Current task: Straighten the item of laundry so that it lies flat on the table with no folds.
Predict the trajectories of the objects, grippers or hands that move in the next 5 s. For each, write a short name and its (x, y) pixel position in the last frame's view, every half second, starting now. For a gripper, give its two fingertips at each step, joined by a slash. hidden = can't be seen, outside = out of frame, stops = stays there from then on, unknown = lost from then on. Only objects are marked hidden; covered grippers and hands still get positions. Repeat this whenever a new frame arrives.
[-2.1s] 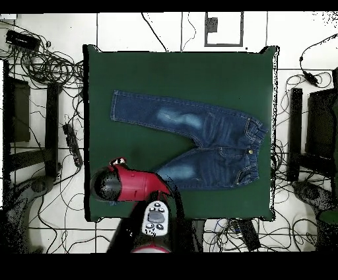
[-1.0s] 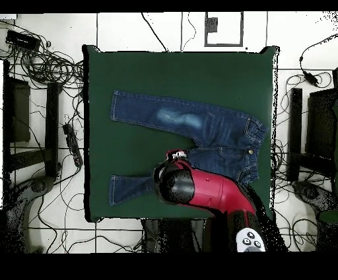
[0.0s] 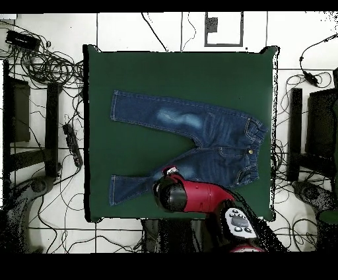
gripper: (176, 174)/(176, 174) (165, 181)/(165, 181) (155, 185)/(155, 185) (151, 184)/(151, 184) (151, 184)/(151, 184) (153, 178)/(153, 178) (157, 162)/(157, 162) (156, 152)/(156, 152) (150, 149)/(150, 149) (140, 156)/(140, 156) (142, 153)/(142, 153)

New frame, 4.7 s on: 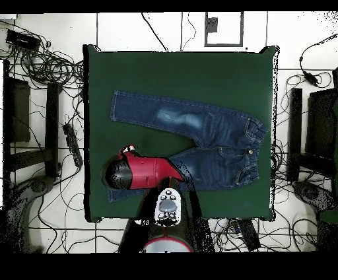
gripper: (139, 154)/(139, 154) (147, 153)/(147, 153) (154, 163)/(154, 163) (152, 184)/(152, 184) (151, 189)/(151, 189) (151, 189)/(151, 189) (150, 189)/(150, 189) (149, 188)/(149, 188) (148, 187)/(148, 187) (152, 187)/(152, 187) (160, 174)/(160, 174)

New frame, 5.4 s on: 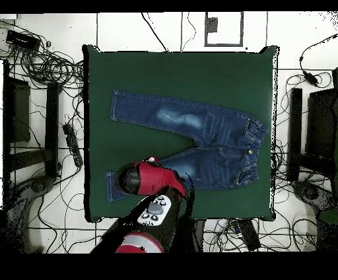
gripper: (162, 169)/(162, 169) (157, 160)/(157, 160) (151, 158)/(151, 158) (136, 157)/(136, 157) (128, 156)/(128, 156) (134, 148)/(134, 148) (160, 127)/(160, 127) (214, 121)/(214, 121) (268, 137)/(268, 137) (269, 152)/(269, 152) (247, 157)/(247, 157)

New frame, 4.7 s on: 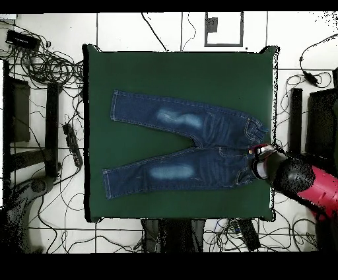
gripper: (259, 155)/(259, 155) (244, 154)/(244, 154) (248, 149)/(248, 149) (242, 148)/(242, 148) (236, 149)/(236, 149) (235, 154)/(235, 154) (233, 161)/(233, 161) (233, 162)/(233, 162) (237, 165)/(237, 165) (246, 167)/(246, 167) (249, 163)/(249, 163)

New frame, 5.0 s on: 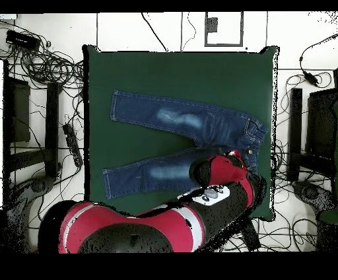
gripper: (249, 164)/(249, 164) (247, 154)/(247, 154) (243, 149)/(243, 149) (239, 147)/(239, 147) (236, 151)/(236, 151) (235, 154)/(235, 154) (238, 158)/(238, 158) (240, 158)/(240, 158) (241, 157)/(241, 157) (246, 158)/(246, 158) (247, 158)/(247, 158)

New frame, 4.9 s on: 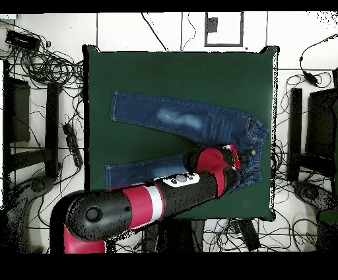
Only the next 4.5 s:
gripper: (247, 158)/(247, 158) (247, 158)/(247, 158) (250, 161)/(250, 161) (251, 163)/(251, 163) (248, 159)/(248, 159) (244, 150)/(244, 150) (239, 141)/(239, 141) (239, 135)/(239, 135) (239, 127)/(239, 127) (223, 126)/(223, 126)

